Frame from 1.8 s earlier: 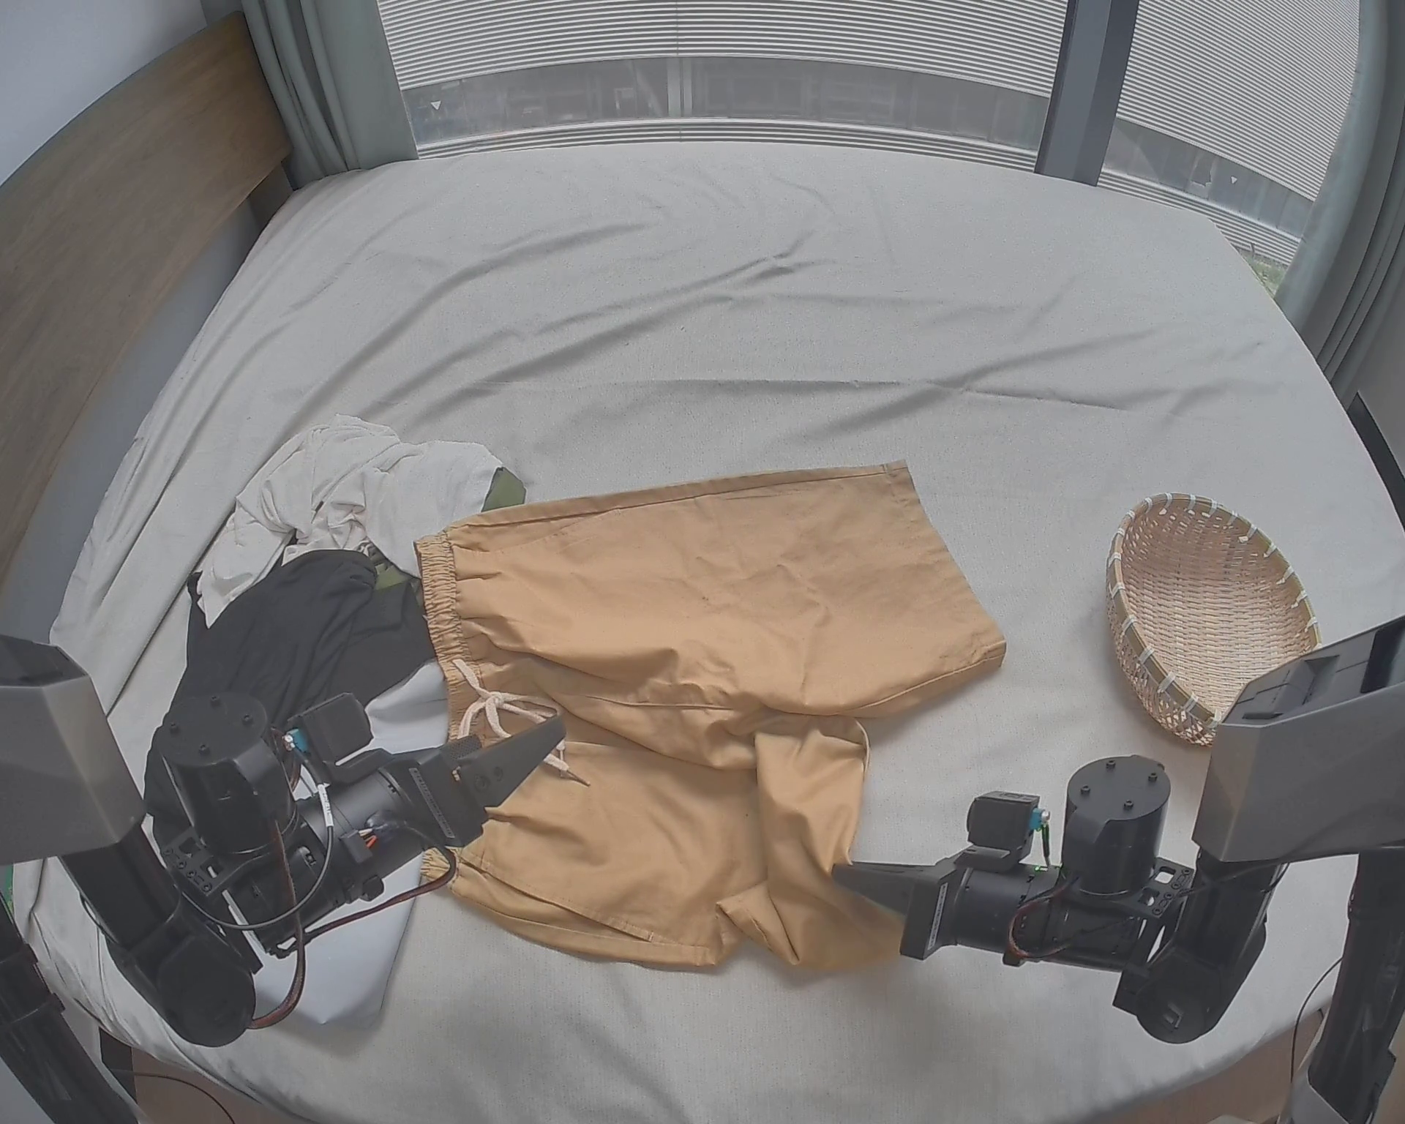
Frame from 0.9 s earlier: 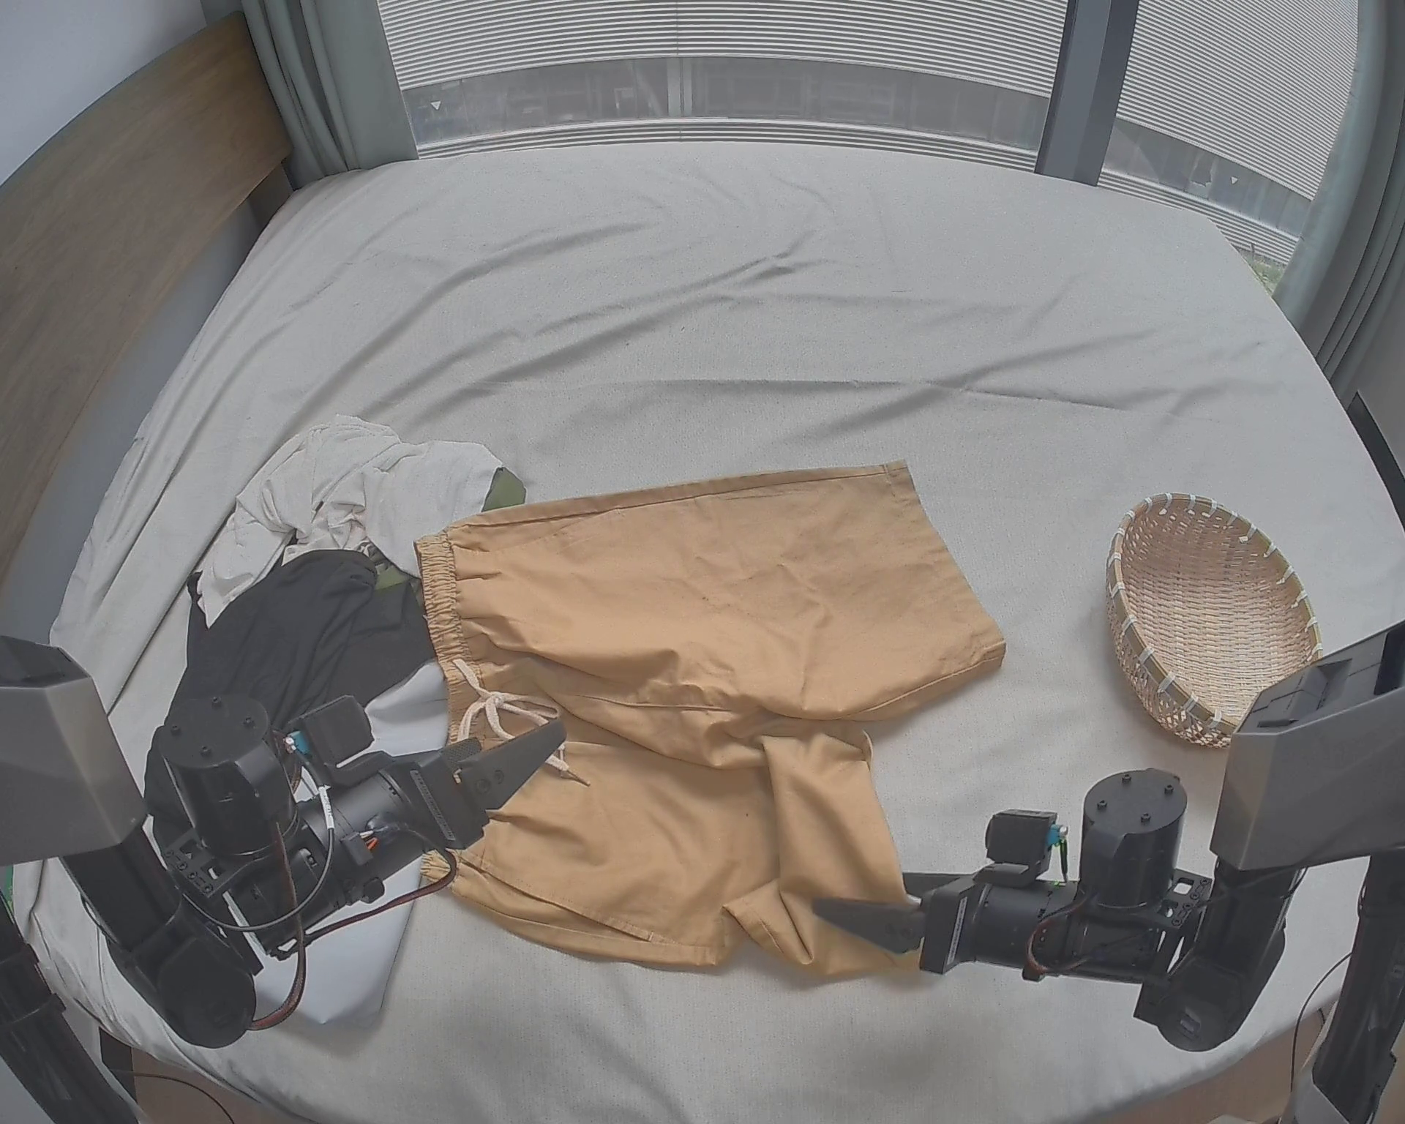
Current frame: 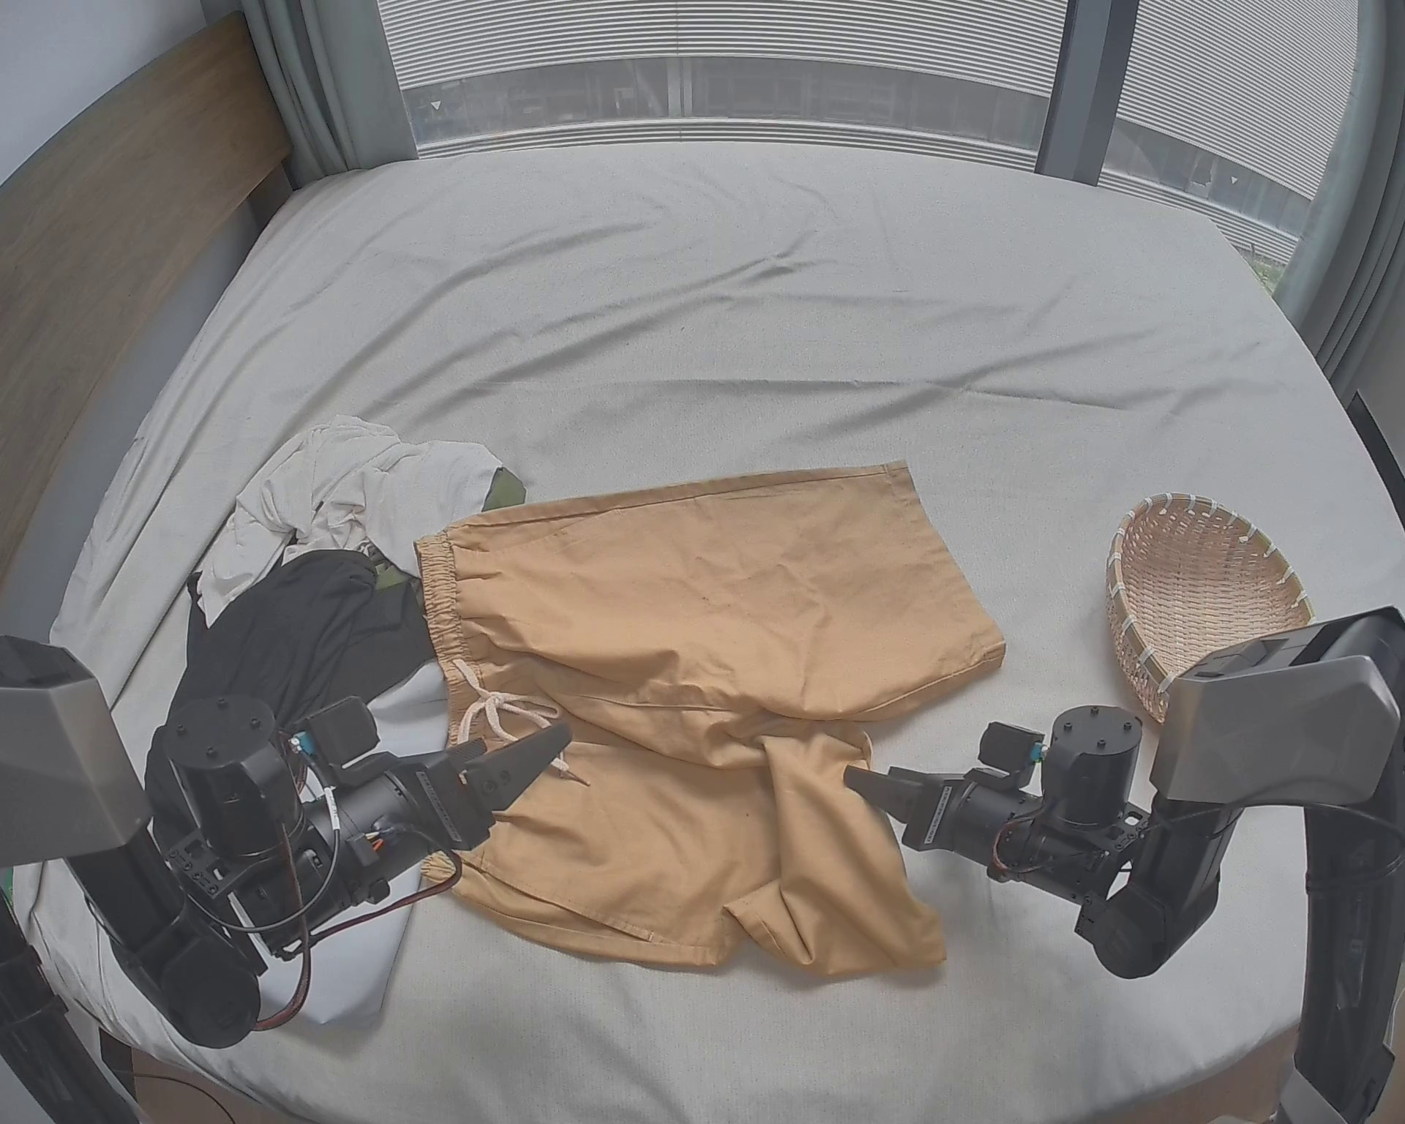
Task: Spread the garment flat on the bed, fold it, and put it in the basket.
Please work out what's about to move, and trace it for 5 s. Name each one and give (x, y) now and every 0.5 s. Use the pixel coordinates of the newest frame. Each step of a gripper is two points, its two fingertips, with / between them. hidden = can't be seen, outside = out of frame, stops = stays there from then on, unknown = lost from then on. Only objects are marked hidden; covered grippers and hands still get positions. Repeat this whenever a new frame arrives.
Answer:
tan drawstring shorts: (696, 702) (698, 702) (711, 709) (724, 716) stops
robot's left gripper: (484, 742)/(565, 729) (485, 744)/(568, 731) (485, 747)/(568, 734) (488, 756)/(572, 744) (483, 773)/(566, 762) (482, 779)/(566, 769) (480, 781)/(563, 771) stops
robot's right gripper: (856, 766)/(886, 767) (882, 763)/(886, 763) (950, 736)/(952, 736) (989, 727)/(992, 727) (931, 750)/(1000, 755) (965, 824)/(1003, 822) (906, 819)/(910, 818) (809, 846)/(813, 845) (766, 856)/(844, 835) (905, 774)/(975, 771) (924, 835)/(995, 817)

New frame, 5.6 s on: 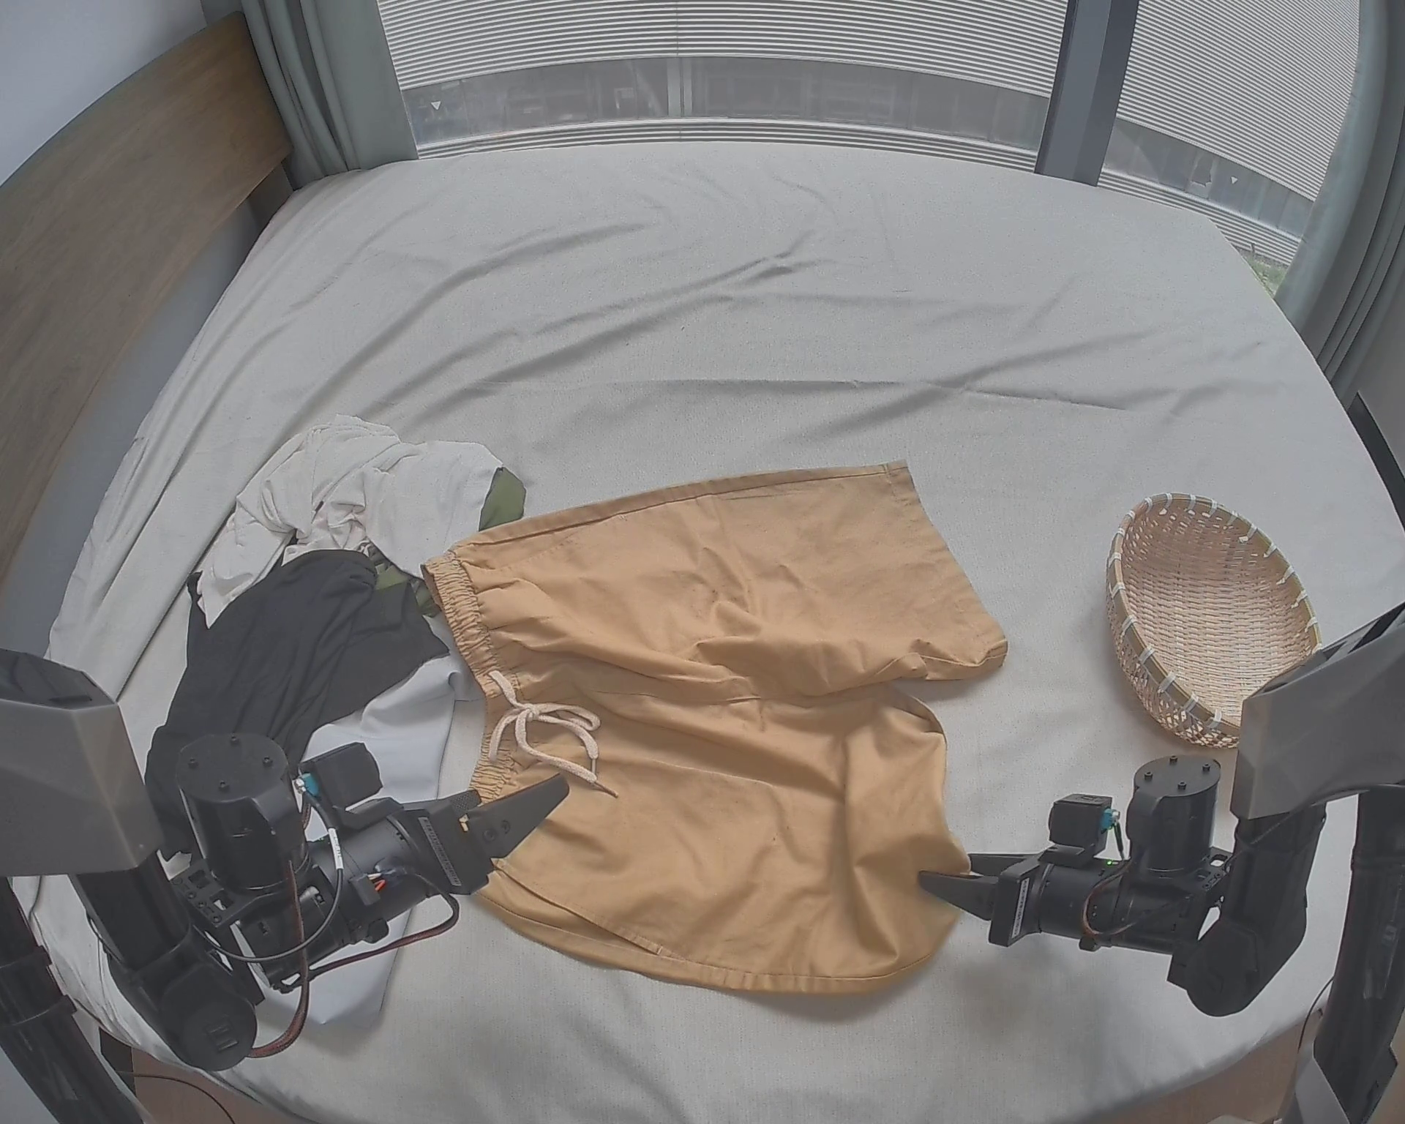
robot's right gripper: (929, 872)/(958, 860) (887, 898)/(891, 896) (803, 846)/(807, 844) (752, 818)/(767, 812) (686, 807)/(756, 793) (758, 785)/(825, 784) (876, 805)/(945, 805) (839, 813)/(911, 813) (881, 828)/(885, 828) (1005, 780)/(1009, 781) (1043, 745)/(1046, 746)

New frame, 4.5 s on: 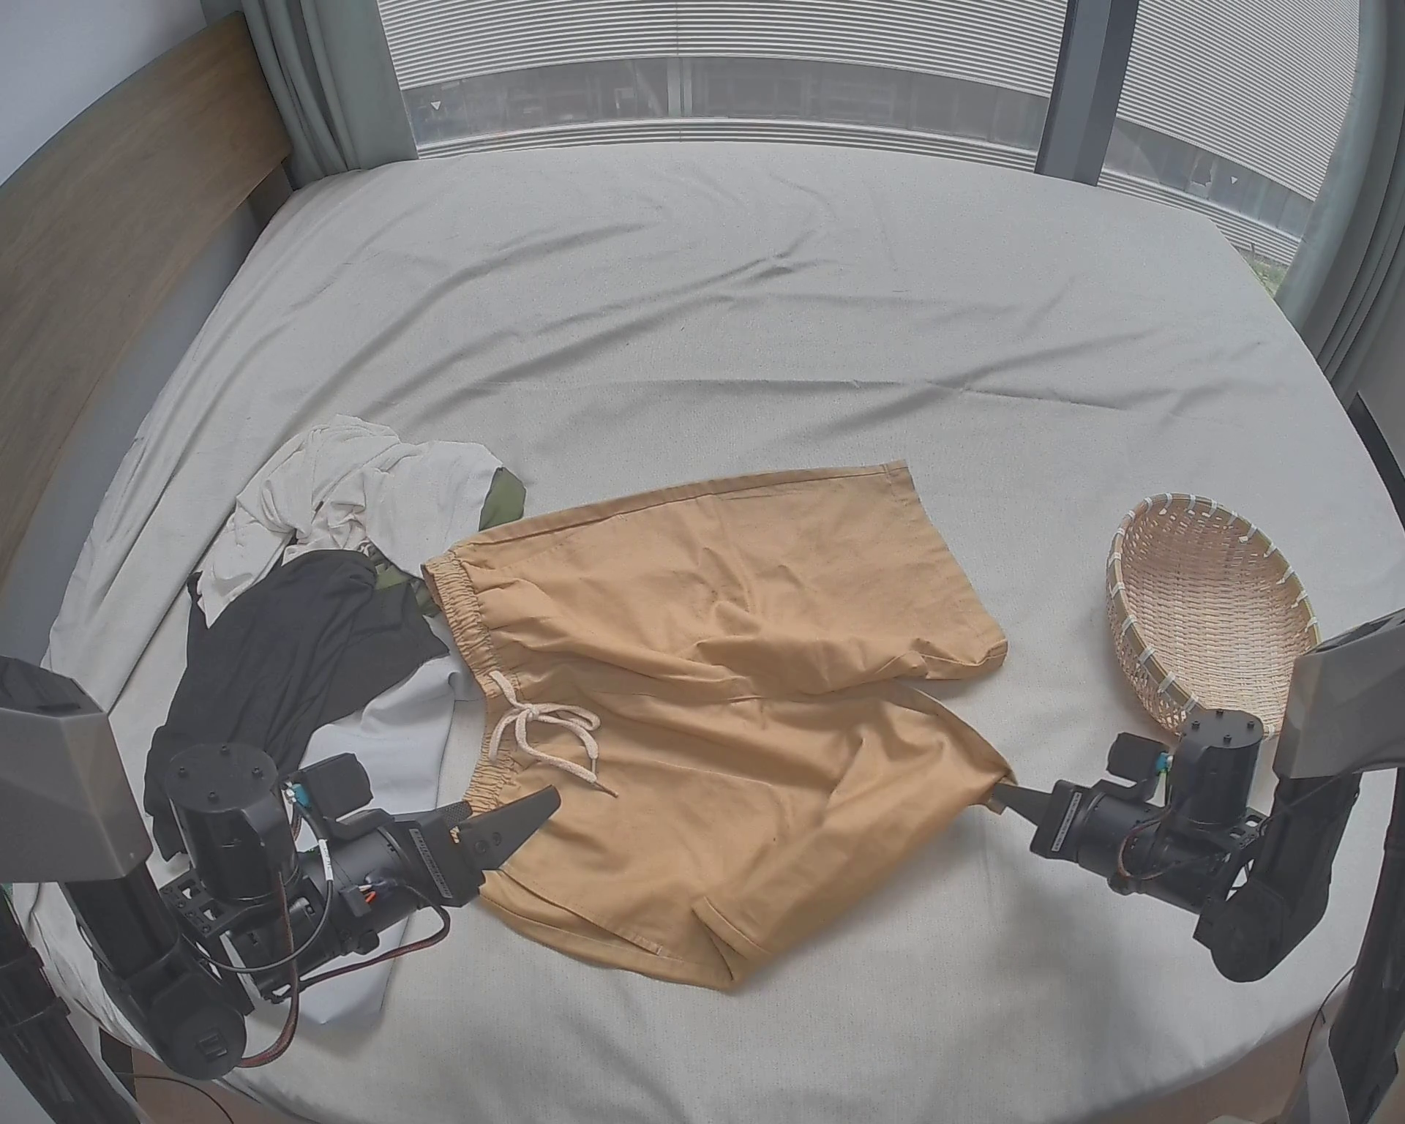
robot's left gripper: (469, 804)/(553, 795) (468, 808)/(552, 799) (467, 812)/(551, 803) (466, 815)/(550, 807) (464, 819)/(549, 810) (464, 819)/(548, 811) (462, 824)/(546, 815) (462, 828)/(546, 819) (466, 838)/(551, 830) stops
robot's right gripper: (1005, 780)/(1009, 781) (1043, 745)/(1046, 746) (1033, 698)/(1038, 699) (1003, 722)/(1064, 741) (947, 801)/(1012, 812) (940, 855)/(953, 857) (965, 855)/(968, 855) (919, 819)/(921, 819) (846, 811)/(854, 811) (857, 823)/(923, 828) (918, 861)/(984, 864)

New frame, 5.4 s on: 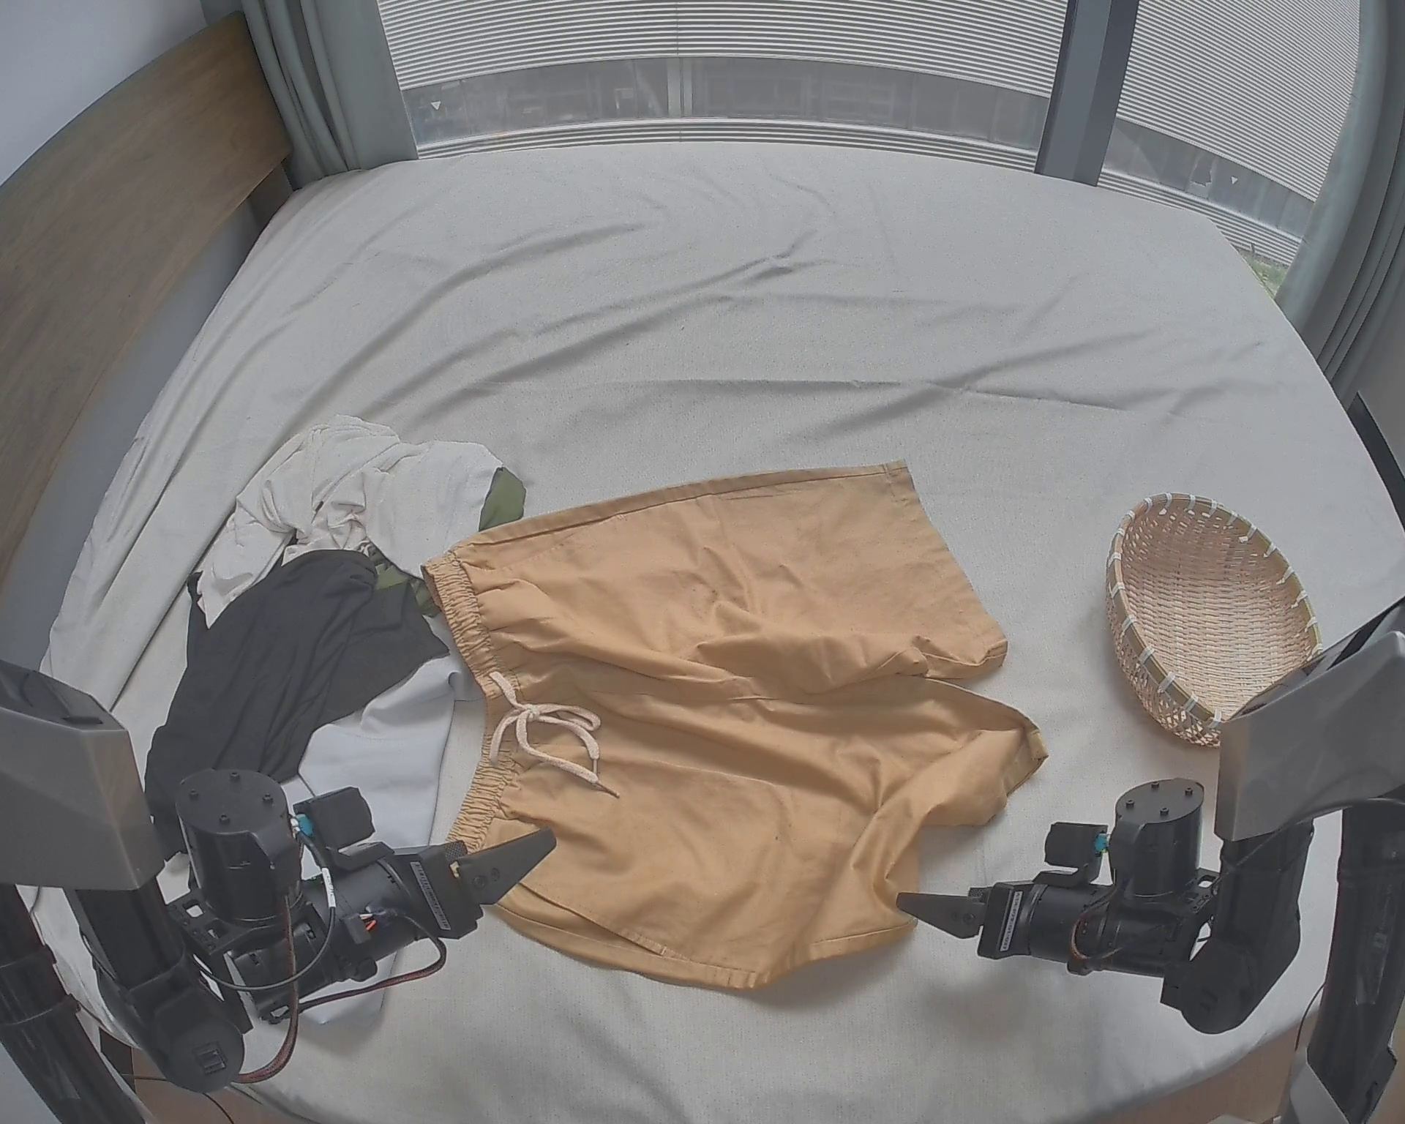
tan drawstring shorts: (724, 709) (724, 709) (733, 709) (752, 712) (760, 714) (760, 714) (760, 714) (749, 721) (738, 728) (727, 735) (727, 736)
robot's left gripper: (464, 844)/(548, 836) (455, 846)/(539, 837) (451, 844)/(534, 834) (447, 849)/(530, 839) (447, 892)/(530, 881) (456, 921)/(539, 908) (496, 897)/(578, 881) (517, 885)/(524, 883) (421, 878)/(427, 876) stops
robot's right gripper: (901, 893)/(970, 889) (888, 887)/(900, 886) (953, 871)/(957, 871) (1013, 879)/(1017, 879) (1023, 850)/(1101, 859) (1044, 819)/(1118, 833) (1044, 816)/(1119, 829) (1048, 808)/(1122, 823) (1032, 824)/(1108, 835) (991, 860)/(1066, 867) (925, 906)/(1000, 909)

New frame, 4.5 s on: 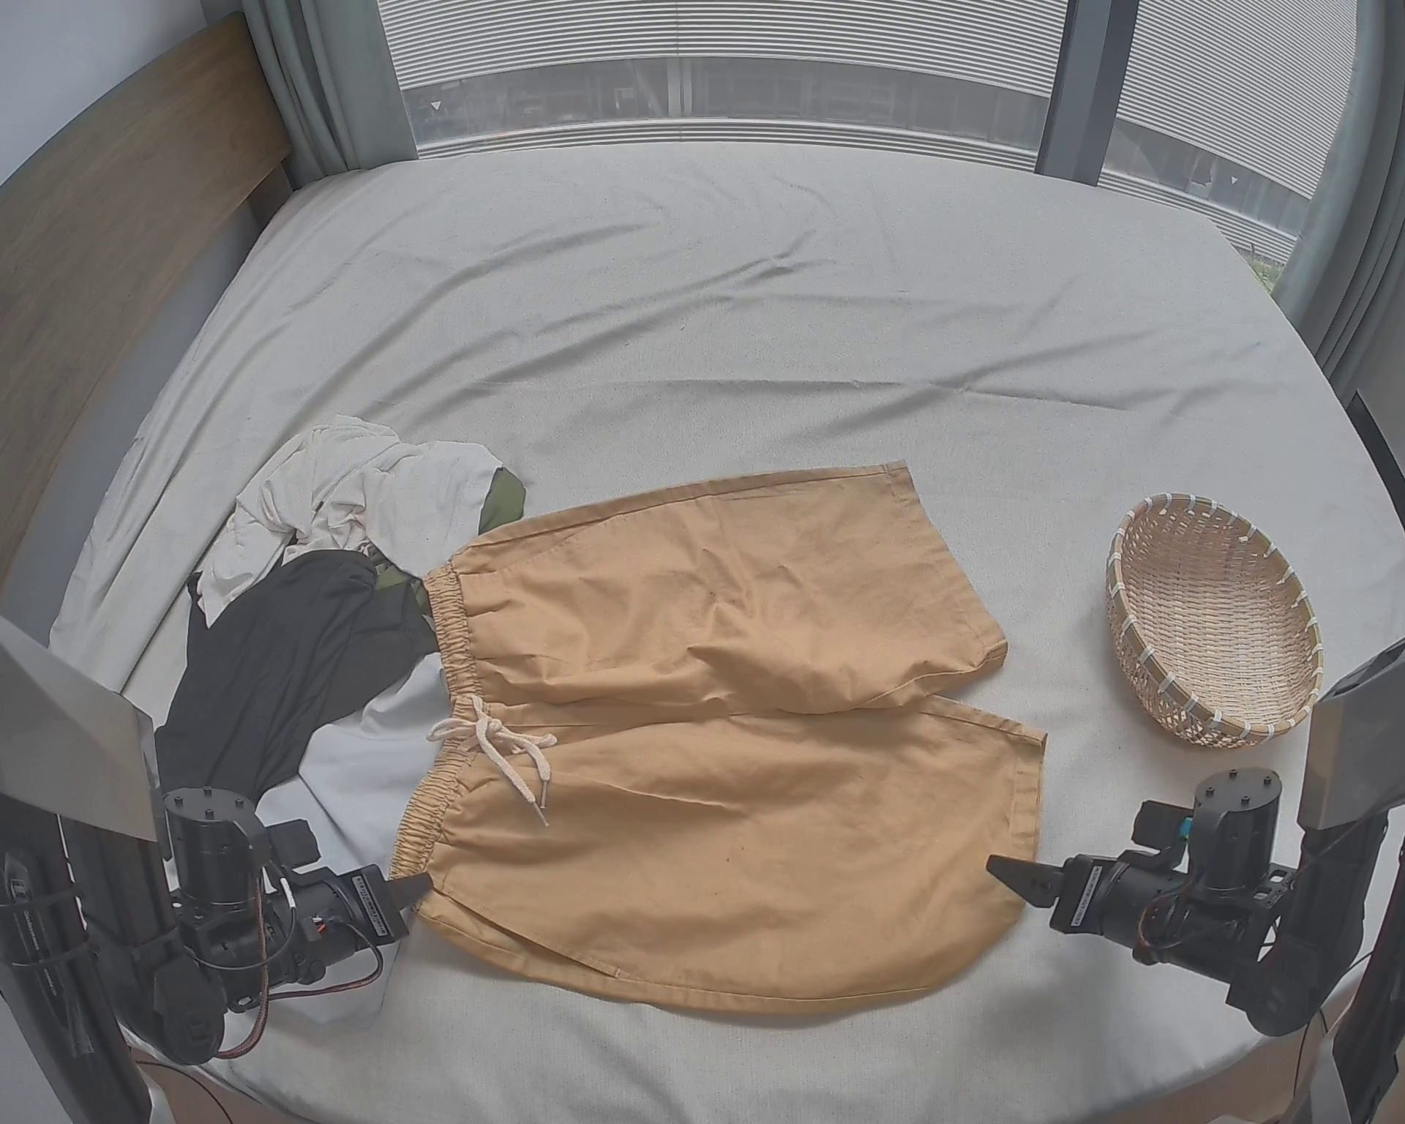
robot's right gripper: (991, 860)/(1066, 867) (925, 906)/(1000, 909) (948, 892)/(1023, 897) (922, 899)/(999, 905) (929, 877)/(991, 898) (990, 867)/(1062, 880) (954, 964)/(1039, 959) (968, 995)/(1003, 991) (990, 990)/(995, 990) (1017, 991)/(1023, 990) (950, 981)/(1039, 975)

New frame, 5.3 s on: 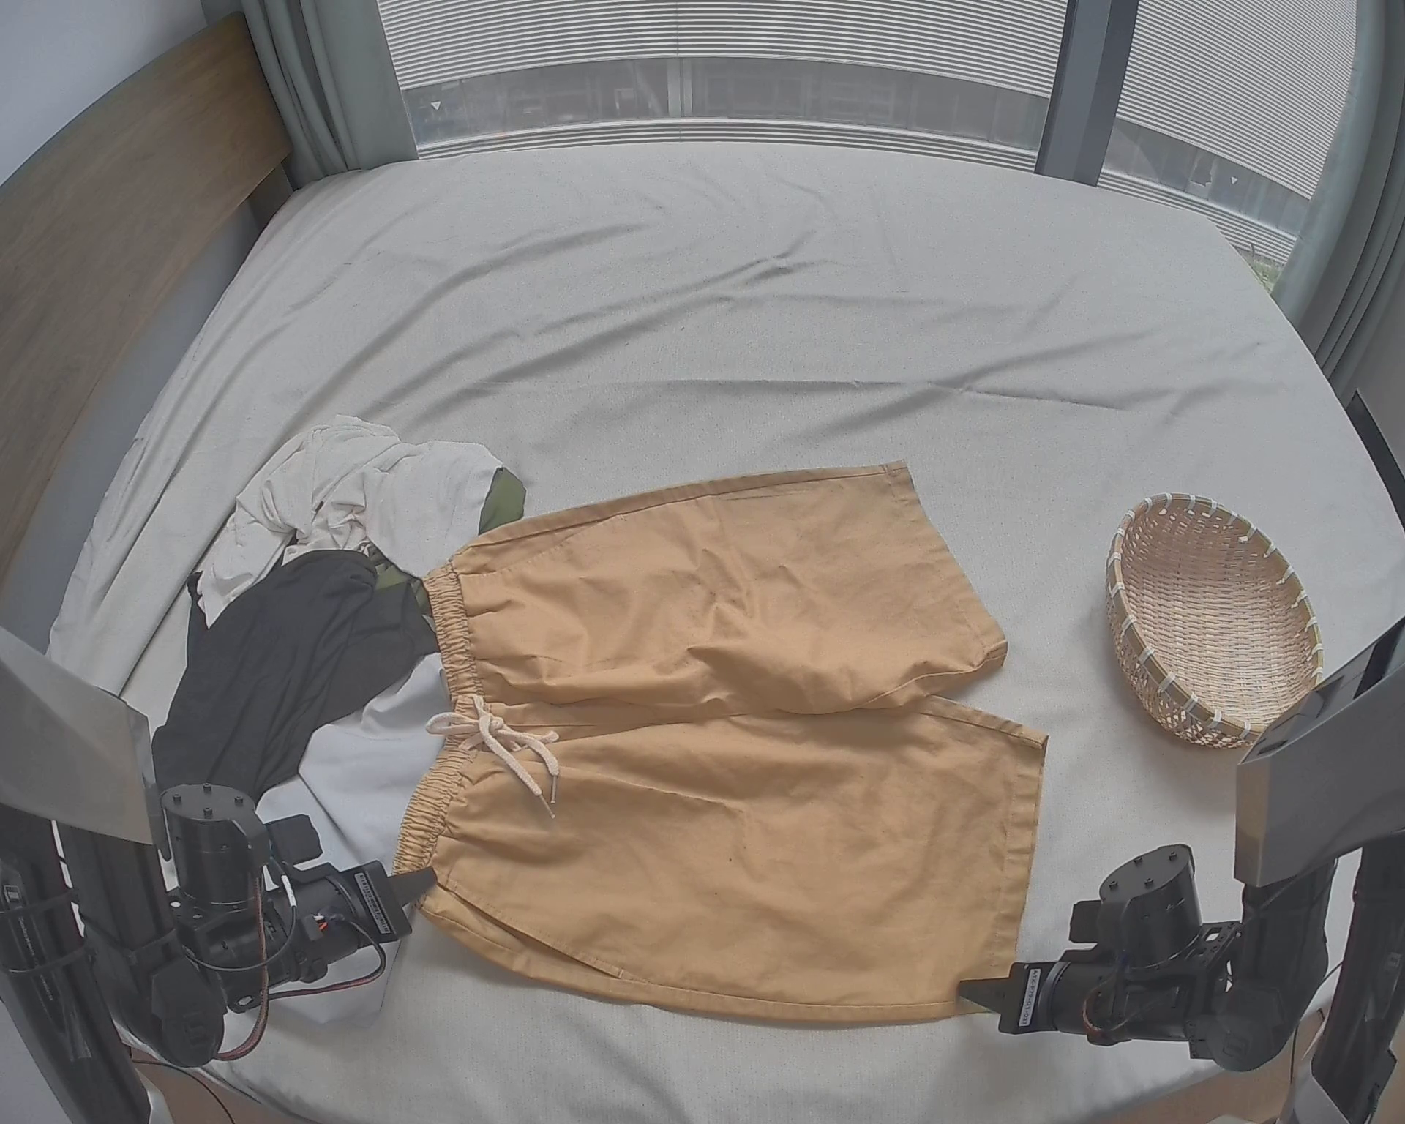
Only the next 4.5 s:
tan drawstring shorts: (729, 740) (729, 740) (740, 749) (738, 757) (728, 699) (718, 654) (720, 634) (714, 624) stops
robot's left gripper: (425, 876)/(431, 874) (423, 868)/(430, 867) (432, 923)/(439, 922) (426, 955)/(433, 955) (395, 805)/(400, 803) (379, 726)/(384, 722) (389, 699)/(393, 694) (395, 682)/(399, 676) (410, 658)/(414, 652) (396, 658)/(421, 618)
robot's right gripper: (968, 981)/(1006, 979) (994, 983)/(998, 983) (1040, 975)/(1044, 974) (1049, 960)/(1053, 959) (1093, 747)/(1097, 748) (1082, 610)/(1085, 613) (1053, 527)/(1056, 530) (1009, 484)/(1012, 487) (973, 466)/(976, 468) (933, 431)/(966, 458)

